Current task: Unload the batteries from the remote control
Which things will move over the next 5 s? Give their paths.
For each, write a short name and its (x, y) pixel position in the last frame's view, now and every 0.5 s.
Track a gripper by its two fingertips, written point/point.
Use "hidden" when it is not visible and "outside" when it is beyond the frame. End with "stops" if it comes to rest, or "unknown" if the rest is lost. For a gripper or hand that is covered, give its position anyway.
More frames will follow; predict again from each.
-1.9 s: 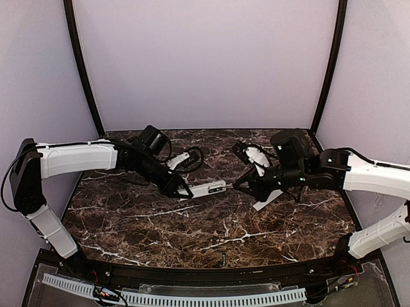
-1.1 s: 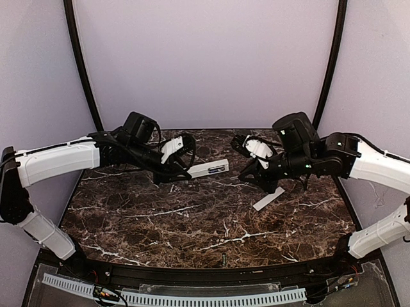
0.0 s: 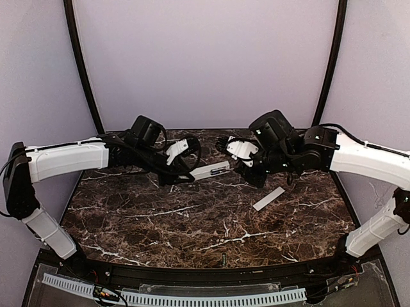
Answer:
white remote control: (204, 171) (205, 173) (204, 176) (204, 175) (204, 175) (204, 175) (204, 176) (204, 177) (204, 179) (205, 182) (207, 182)
blue battery: (218, 171) (219, 173) (217, 175) (217, 175) (217, 175) (217, 175) (217, 176) (222, 201) (229, 227) (237, 245) (242, 259)
thin clear-handled screwdriver: (236, 170) (234, 169) (233, 172) (233, 177) (231, 177) (232, 174) (231, 174) (230, 175) (228, 178) (228, 181) (232, 181)
robot's left gripper: (192, 175)/(193, 179) (193, 176)/(194, 181) (191, 178)/(193, 183) (191, 177)/(192, 182) (191, 177)/(192, 181) (191, 177)/(192, 182) (191, 179)/(192, 184) (191, 179)/(192, 184) (190, 181)/(191, 185) (191, 184)/(192, 189) (194, 184)/(195, 188)
robot's right gripper: (235, 170)/(237, 167) (234, 169)/(235, 166) (231, 172)/(232, 169) (231, 179)/(233, 176) (231, 178)/(232, 175) (231, 176)/(232, 172) (230, 173)/(231, 170) (229, 176)/(230, 172) (227, 178)/(228, 174) (228, 182)/(229, 178) (231, 181)/(232, 178)

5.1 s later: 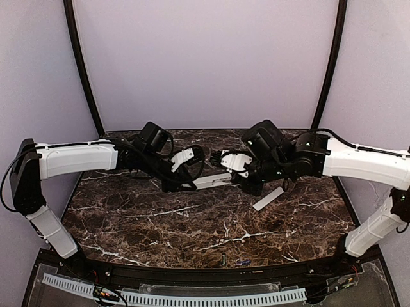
white remote control: (207, 182) (208, 180) (203, 178) (185, 186) (170, 191) (161, 197) (159, 204) (159, 205) (159, 205) (159, 205) hidden
blue battery: (243, 262) (246, 271) stops
thin clear-handled screwdriver: (233, 181) (236, 182) (238, 180) (239, 177) (238, 180) (236, 182) (233, 186) (232, 187) (225, 193) (218, 202) (213, 209)
robot's left gripper: (194, 184)/(195, 188) (196, 183)/(197, 188) (196, 179)/(198, 182) (176, 194)/(179, 195) (163, 206)/(167, 205) (153, 205)/(156, 203) (149, 210)/(158, 204) (138, 204)/(153, 198) (128, 185)/(144, 184) (160, 184)/(169, 196) (182, 197)/(184, 215)
robot's right gripper: (233, 180)/(234, 177) (238, 185)/(239, 182) (238, 177)/(240, 174) (238, 176)/(241, 174) (235, 178)/(238, 176) (234, 182)/(236, 180) (232, 185)/(234, 183) (231, 186)/(233, 184) (226, 191)/(227, 188) (216, 204)/(217, 201) (211, 212)/(211, 210)

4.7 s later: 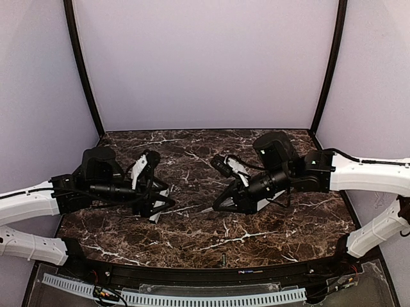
thin clear-handled screwdriver: (215, 207) (211, 211) (211, 211) (212, 211) (211, 202) (211, 195) (207, 184) (199, 172) (195, 173) stops
robot's left gripper: (168, 187)/(174, 203) (190, 205)/(192, 222) (203, 216)/(203, 221) (204, 219)/(205, 220) (202, 214)/(203, 215) (202, 209)/(203, 210) (204, 198)/(205, 198) (193, 185)/(194, 185) (190, 181)/(193, 181) (186, 178)/(199, 178) (164, 154)/(180, 157)
robot's right gripper: (214, 208)/(215, 206) (209, 212)/(210, 210) (208, 214)/(209, 212) (209, 214)/(210, 211) (220, 197)/(233, 181) (240, 194)/(257, 178) (243, 198)/(261, 185) (245, 203)/(263, 190) (242, 205)/(261, 192) (237, 203)/(256, 189) (237, 197)/(256, 184)

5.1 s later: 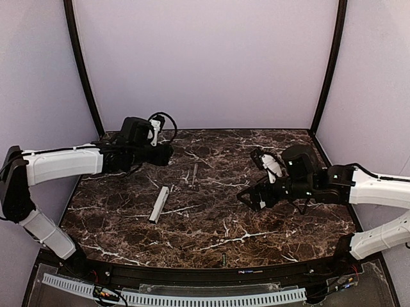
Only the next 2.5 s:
robot's left gripper: (155, 146)/(171, 151) (100, 163)/(121, 169) (89, 167)/(110, 168) (94, 167)/(114, 169) stops
robot's right gripper: (238, 196)/(258, 183) (246, 191)/(266, 179) (263, 181)/(288, 173) (282, 165)/(307, 164) (275, 175)/(293, 177) (273, 169)/(289, 172)

